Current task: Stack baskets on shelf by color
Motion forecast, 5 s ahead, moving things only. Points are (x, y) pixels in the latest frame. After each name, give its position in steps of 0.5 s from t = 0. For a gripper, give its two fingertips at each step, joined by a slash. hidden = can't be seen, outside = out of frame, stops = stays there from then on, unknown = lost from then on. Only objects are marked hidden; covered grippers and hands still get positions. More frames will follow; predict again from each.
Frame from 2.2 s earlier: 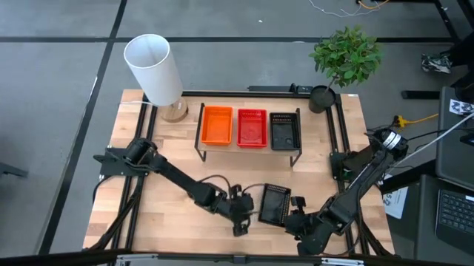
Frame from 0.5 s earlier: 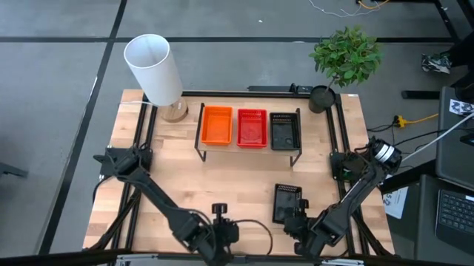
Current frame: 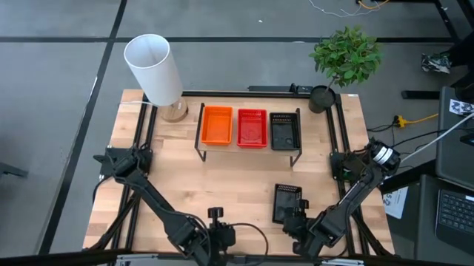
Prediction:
black plastic basket: (287, 205) (283, 207) (285, 192) (286, 135) (291, 118) (288, 124) (286, 126) (285, 128) stops
robot's right gripper: (288, 227)/(288, 220) (287, 226)/(287, 225) (291, 216)/(291, 216) (290, 155)/(290, 155) (293, 138)/(293, 138) (290, 143)/(290, 143) (291, 144)/(291, 142) (291, 144)/(291, 141) (289, 145)/(289, 136) (287, 133)/(290, 125) (282, 130)/(286, 123)

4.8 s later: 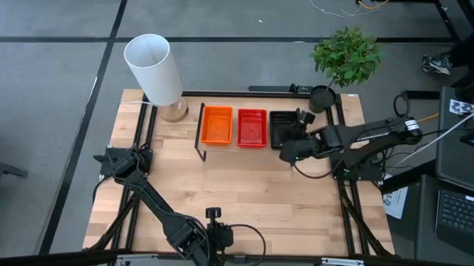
robot's left gripper: (230, 232)/(230, 236) (221, 220)/(221, 224) (200, 211)/(200, 213) (201, 197)/(201, 197) (198, 182)/(198, 182) (194, 178)/(194, 178) (192, 172)/(192, 172) (190, 171)/(190, 171) (188, 173)/(188, 173) (187, 171)/(187, 171) (189, 166)/(189, 166)
robot's right gripper: (283, 133)/(286, 126) (284, 145)/(287, 138) (302, 194)/(302, 187) (303, 207)/(302, 200) (303, 210)/(302, 202) (291, 205)/(289, 197) (305, 197)/(301, 190) (301, 186)/(298, 179) (305, 178)/(302, 171) stops

